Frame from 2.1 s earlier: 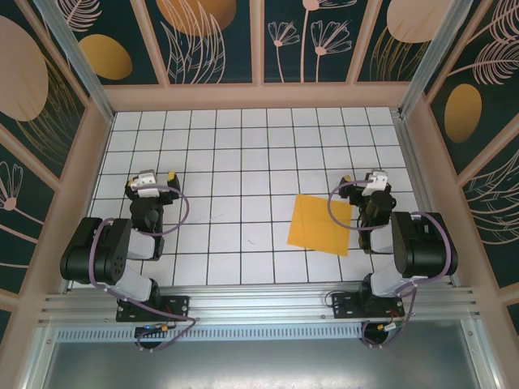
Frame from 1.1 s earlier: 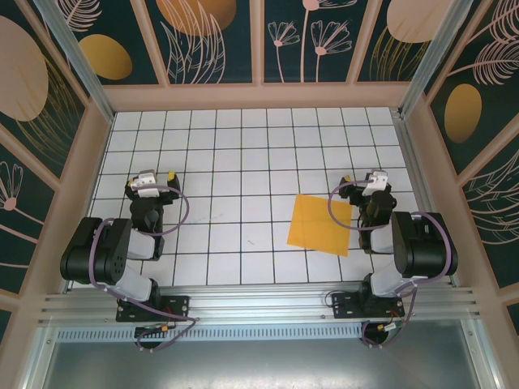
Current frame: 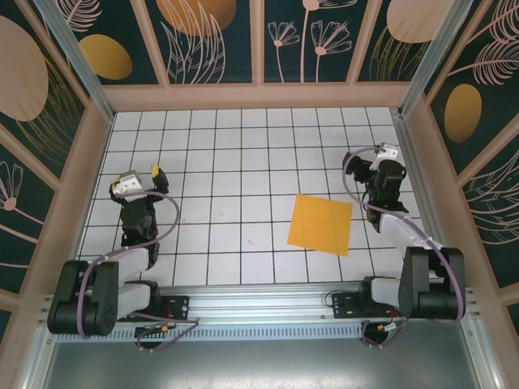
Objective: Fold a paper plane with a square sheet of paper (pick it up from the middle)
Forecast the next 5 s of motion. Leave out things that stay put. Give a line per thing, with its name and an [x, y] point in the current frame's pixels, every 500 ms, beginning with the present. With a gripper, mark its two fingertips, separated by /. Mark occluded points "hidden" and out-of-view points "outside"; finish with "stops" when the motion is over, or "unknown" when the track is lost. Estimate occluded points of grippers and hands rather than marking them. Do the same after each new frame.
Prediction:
orange square paper sheet: [320, 224] [320, 224] [314, 222] [297, 213] [284, 206] [280, 203] [273, 199] stops
robot's left gripper: [123, 177]/[153, 168] [152, 165]/[173, 156] [178, 182]/[194, 173] [180, 184]/[197, 177] [181, 185]/[198, 178] [193, 191]/[210, 185] [190, 192]/[208, 186] [196, 196]/[215, 188] [201, 200]/[220, 193] stops
robot's right gripper: [352, 154]/[378, 160] [305, 192]/[325, 200] [291, 210]/[312, 216] [258, 197]/[278, 200] [270, 192]/[294, 195] [269, 205]/[292, 207] [257, 202]/[279, 198] [254, 193]/[279, 194] [256, 195]/[282, 194] stops

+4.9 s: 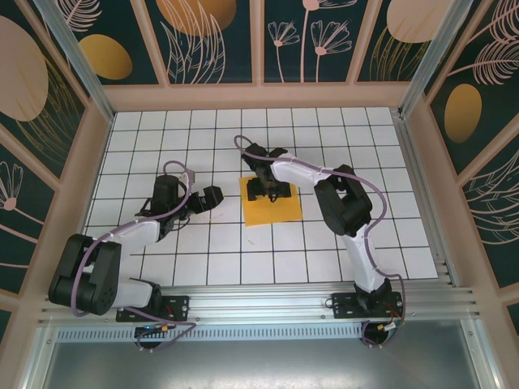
orange square paper sheet: [270, 199] [270, 199] [270, 199] [272, 199] [272, 199] [270, 199] [261, 193] [264, 200] [270, 201] [276, 203] [276, 203]
robot's left gripper: [203, 200]/[222, 194] [203, 200]/[222, 194] [203, 199]/[222, 192] [205, 199]/[223, 192] [207, 199]/[225, 193] [207, 199]/[225, 193] [203, 195]/[222, 189] [204, 190]/[222, 185] [216, 196]/[229, 192] [235, 195]/[241, 193] [241, 197]/[245, 195]
robot's right gripper: [258, 198]/[281, 195] [258, 198]/[279, 196] [260, 197]/[280, 195] [256, 196]/[282, 192] [259, 197]/[282, 194] [263, 195]/[278, 194] [254, 183]/[265, 184] [264, 195]/[276, 199] [273, 197]/[288, 202] [281, 198]/[294, 203] [280, 197]/[293, 203]

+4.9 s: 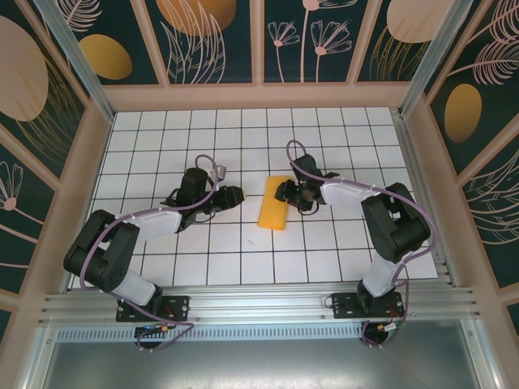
robot's left gripper: [240, 197]/[245, 195] [243, 197]/[247, 195] [244, 198]/[248, 197] [246, 200]/[250, 198] [247, 200]/[251, 199] [247, 199]/[251, 198] [248, 198]/[252, 197] [259, 200]/[263, 199] [265, 198]/[268, 197] [266, 201]/[268, 201] [264, 202]/[266, 202]

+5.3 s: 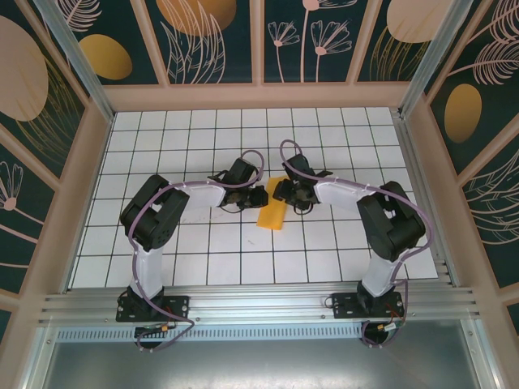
robot's right gripper: [279, 195]/[293, 201] [276, 192]/[281, 194] [279, 205]/[284, 207] [276, 201]/[281, 203] [279, 213]/[284, 215] [276, 217]/[281, 220] [275, 219]/[280, 221] [276, 226]/[280, 228] [277, 227]/[282, 229] [284, 201]/[288, 204] [284, 208]/[288, 210]

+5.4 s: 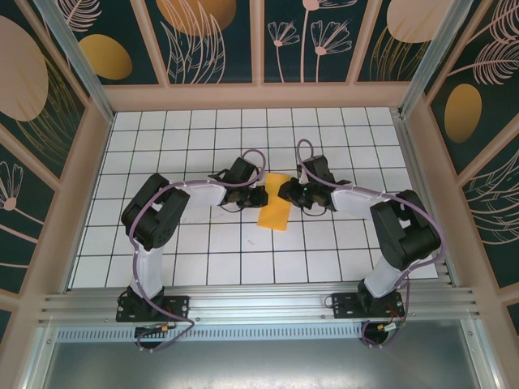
robot's right gripper: [279, 194]/[284, 197] [284, 201]/[288, 204] [280, 190]/[284, 193] [282, 190]/[286, 193] [282, 185]/[287, 187] [284, 181]/[289, 183] [285, 181]/[290, 184] [287, 176]/[292, 179] stops

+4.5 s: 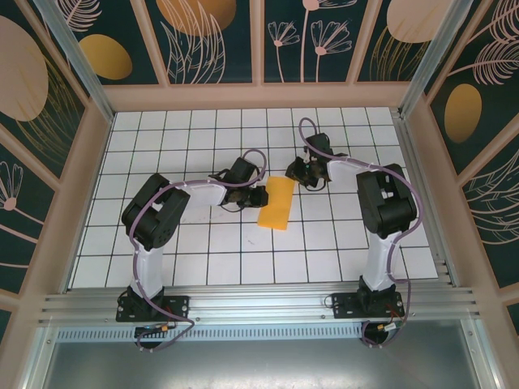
robot's right gripper: [288, 175]/[293, 178] [289, 178]/[294, 181] [289, 174]/[294, 177] [280, 200]/[286, 202] [281, 202]/[286, 205] [279, 214]/[284, 217] [276, 212]/[282, 215] [278, 220]/[284, 222] [276, 223]/[281, 225] [274, 219]/[280, 221] [278, 221]/[285, 224]

